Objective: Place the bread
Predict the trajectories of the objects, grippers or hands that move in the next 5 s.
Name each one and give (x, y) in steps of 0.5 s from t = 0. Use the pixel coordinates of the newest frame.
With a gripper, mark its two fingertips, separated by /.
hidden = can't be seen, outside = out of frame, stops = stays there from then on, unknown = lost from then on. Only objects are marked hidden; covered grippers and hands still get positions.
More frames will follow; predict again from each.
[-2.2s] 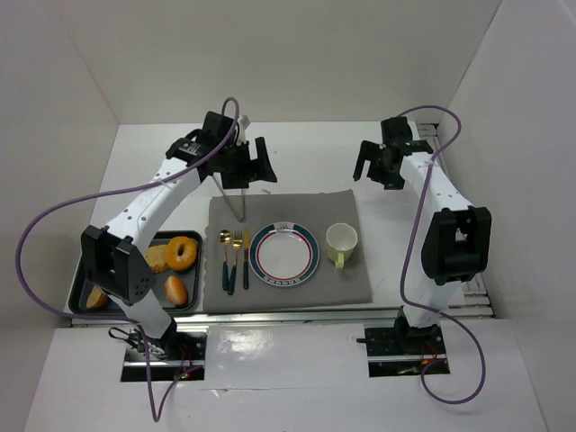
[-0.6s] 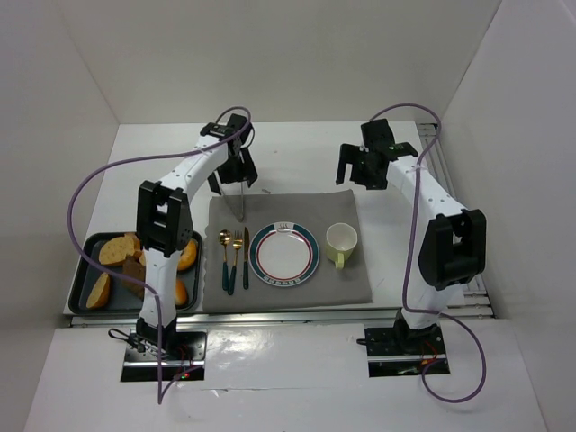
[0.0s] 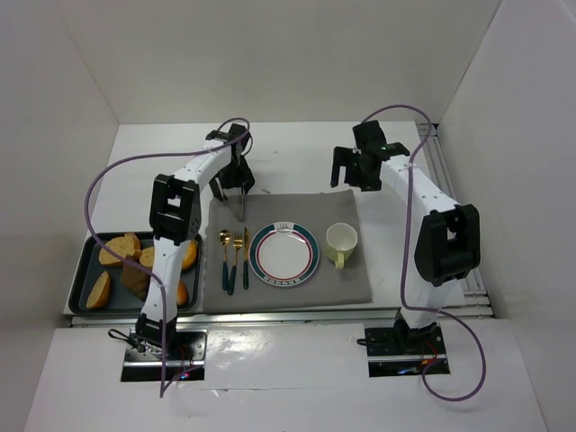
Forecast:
metal tongs: (234, 194) (220, 185) (192, 199) (167, 231) (162, 245) (163, 255) (167, 246) (212, 237) (247, 244) (264, 246) (184, 224)
orange bagel: (181, 253) (181, 253) (181, 253) (181, 253) (181, 253) (182, 252) (181, 230) (245, 217) (280, 236) (293, 255) (293, 255)
robot's left gripper: (222, 200)/(244, 193) (230, 190)/(233, 189) (184, 186)/(192, 182) (167, 228)/(183, 220) (158, 267)/(175, 257) (164, 269)/(183, 257) (165, 253)/(176, 246) (214, 241)/(224, 239) (256, 262)/(265, 263) (256, 254)/(274, 256) (178, 223)/(193, 216)
robot's right gripper: (332, 185)/(361, 189) (326, 189)/(354, 192) (320, 181)/(348, 183) (313, 180)/(340, 181) (309, 181)/(337, 182) (306, 182)/(333, 183) (303, 184)/(331, 184) (305, 181)/(333, 181) (320, 175)/(349, 176) stops

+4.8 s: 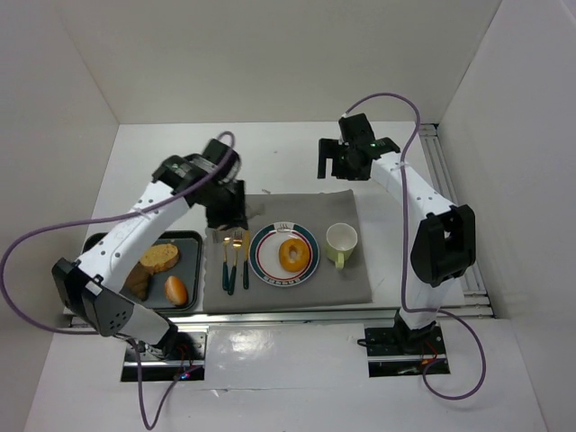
metal tongs: (237, 224) (136, 228) (129, 236) (129, 238) (130, 239) (124, 232) (120, 230) (119, 226) (146, 212) (193, 197) (233, 221)
bread slice: hidden (118, 252) (117, 254) (116, 254) (115, 253) (113, 244) (108, 239) (104, 236) hidden (212, 177) (260, 207)
robot's left gripper: (229, 228)/(244, 226) (126, 244)/(139, 232) (126, 245)/(141, 235) (127, 252)/(142, 241) (131, 250)/(136, 247) (121, 237)/(126, 233) (117, 238)/(122, 235) (110, 234)/(115, 230) (138, 210)/(143, 207) (195, 200)/(201, 199) (239, 231)/(245, 231)
robot's right gripper: (319, 176)/(347, 178) (315, 177)/(343, 179) (307, 165)/(335, 166) (299, 171)/(327, 172) (299, 172)/(327, 172) (296, 172)/(324, 172) (294, 171)/(321, 171) (291, 173)/(319, 173) (290, 172)/(318, 172) (304, 171)/(331, 173) (315, 171)/(342, 175)

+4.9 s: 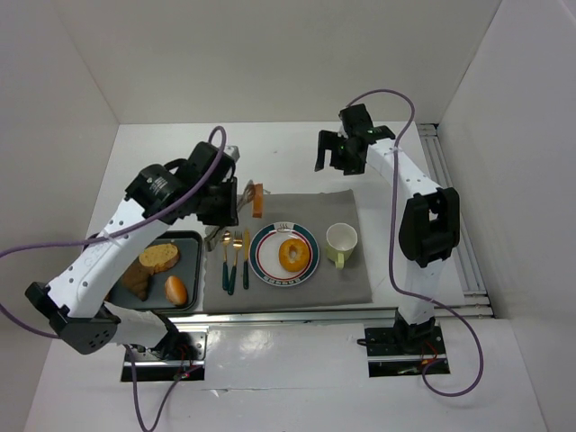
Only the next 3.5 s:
metal tongs: (230, 215) (239, 236) (258, 251) (262, 242) (205, 196) (188, 178) stops
bread slice: (257, 200) (266, 226) (277, 251) (274, 257) stops
robot's left gripper: (231, 221)/(237, 221) (241, 246)/(247, 247) (252, 264)/(258, 265) (253, 248)/(270, 251) (189, 200)/(206, 194) (184, 188)/(199, 183) (177, 177)/(201, 170) (176, 174)/(205, 166)
robot's right gripper: (316, 169)/(343, 173) (315, 173)/(341, 177) (315, 176)/(342, 180) (315, 174)/(342, 178) (316, 178)/(343, 182) (319, 181)/(345, 186) (323, 183)/(350, 189) (328, 177)/(355, 184)

